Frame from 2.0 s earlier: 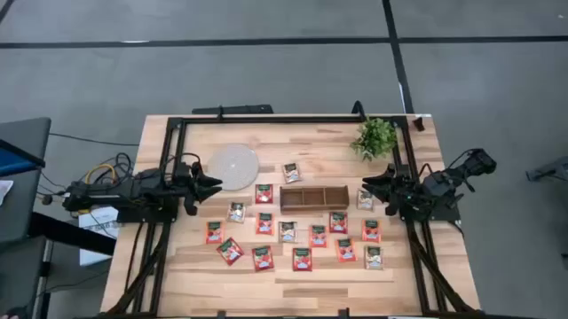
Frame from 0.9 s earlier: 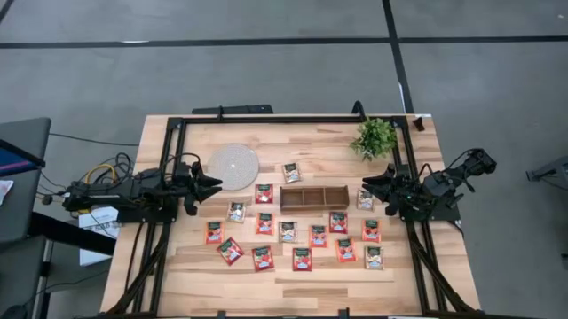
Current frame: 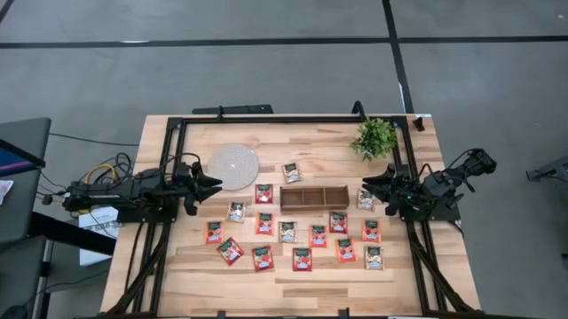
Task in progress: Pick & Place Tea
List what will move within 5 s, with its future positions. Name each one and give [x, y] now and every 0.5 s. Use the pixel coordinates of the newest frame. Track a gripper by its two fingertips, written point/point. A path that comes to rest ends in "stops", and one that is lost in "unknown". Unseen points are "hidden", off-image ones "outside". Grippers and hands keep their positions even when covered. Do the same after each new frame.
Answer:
robot's right gripper: [362, 185]/[362, 180] [362, 185]/[362, 180] [366, 179]/[365, 175] [383, 159]/[385, 153] [384, 187]/[387, 183] [382, 188]/[388, 182] [371, 186]/[383, 182] [366, 192]/[379, 190] [358, 189]/[370, 190] [359, 192]/[371, 196] [363, 194]/[375, 200]

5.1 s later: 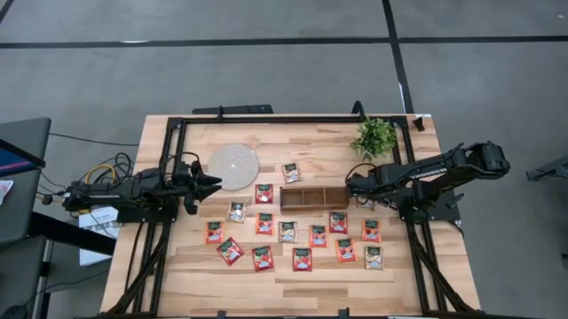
beige tea bag: [366, 199] [367, 199] [368, 199] [369, 198] hidden hidden [336, 184] [336, 185] [336, 185] [335, 190] [335, 192]
robot's right gripper: [365, 193]/[376, 199] [370, 194]/[381, 199] [373, 195]/[378, 197] [374, 194]/[374, 195] [371, 191]/[371, 191] [344, 169]/[344, 169] [339, 178]/[339, 178] [340, 180]/[340, 180] [341, 180]/[341, 180] [339, 180]/[343, 180] [342, 176]/[348, 176]

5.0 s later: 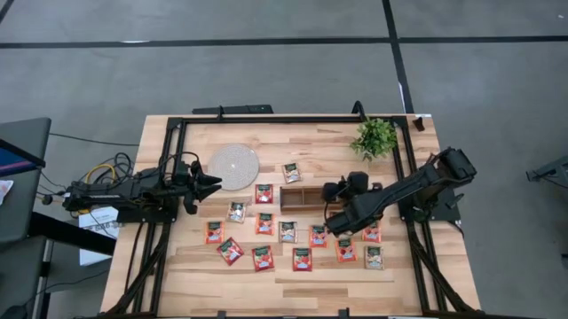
robot's right gripper: [342, 176]/[348, 176] [367, 200]/[373, 198] [379, 237]/[385, 235] [374, 258]/[384, 256] [372, 251]/[383, 251] [375, 248]/[385, 248] [374, 249]/[384, 249] [376, 250]/[382, 250] [377, 249]/[383, 249] [382, 251]/[391, 251] [379, 251]/[388, 251]

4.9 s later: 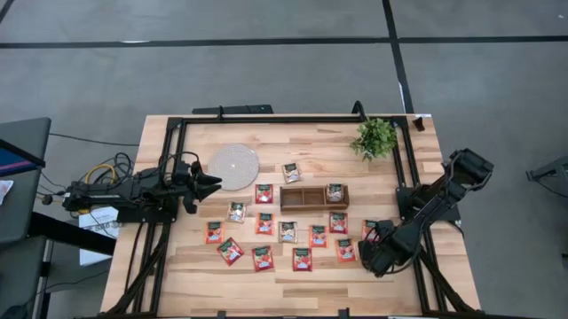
robot's right gripper: [380, 252]/[388, 251] [376, 250]/[385, 250] [372, 253]/[381, 252] [373, 247]/[382, 246] [381, 256]/[388, 255] [380, 258]/[385, 257] [381, 256]/[383, 256] [383, 254]/[383, 254] [384, 250]/[384, 250] [369, 228]/[369, 228] [350, 180]/[350, 180]

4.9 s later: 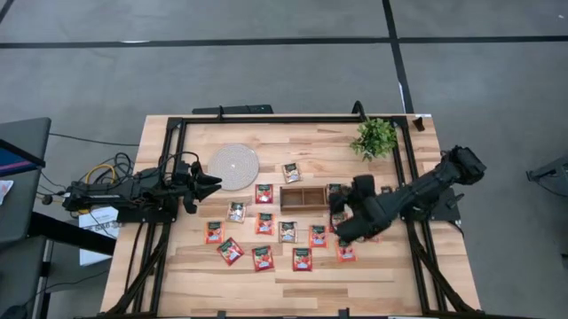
beige tea bag: hidden [339, 182] [338, 183] [336, 187] [336, 188] hidden hidden [335, 193] stops
robot's right gripper: [352, 187]/[352, 187] [346, 173]/[346, 173] [344, 176]/[344, 176] [343, 179]/[343, 179] [344, 180]/[344, 180] [342, 181]/[346, 181] [339, 175]/[344, 174] [318, 152]/[323, 148] [297, 147]/[299, 142] [294, 158]/[295, 154] [289, 162]/[291, 157]

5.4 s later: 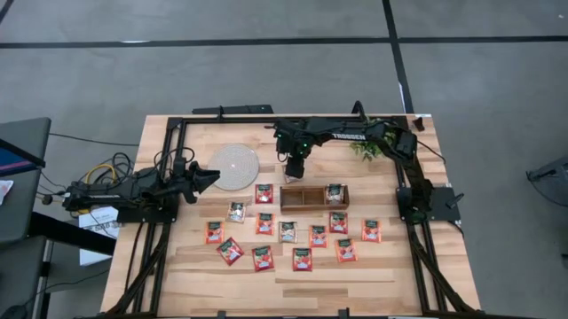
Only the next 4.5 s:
beige tea bag: [291, 173] [291, 173] [291, 173] hidden hidden hidden hidden hidden [300, 165] [314, 167]
robot's right gripper: [292, 164]/[293, 158] [293, 165]/[295, 158] [294, 168]/[297, 161] [294, 171]/[297, 164] [295, 170]/[296, 167] [291, 162]/[291, 162] [295, 158]/[295, 158] [299, 157]/[299, 157] [304, 159]/[304, 159] [313, 157]/[313, 157]

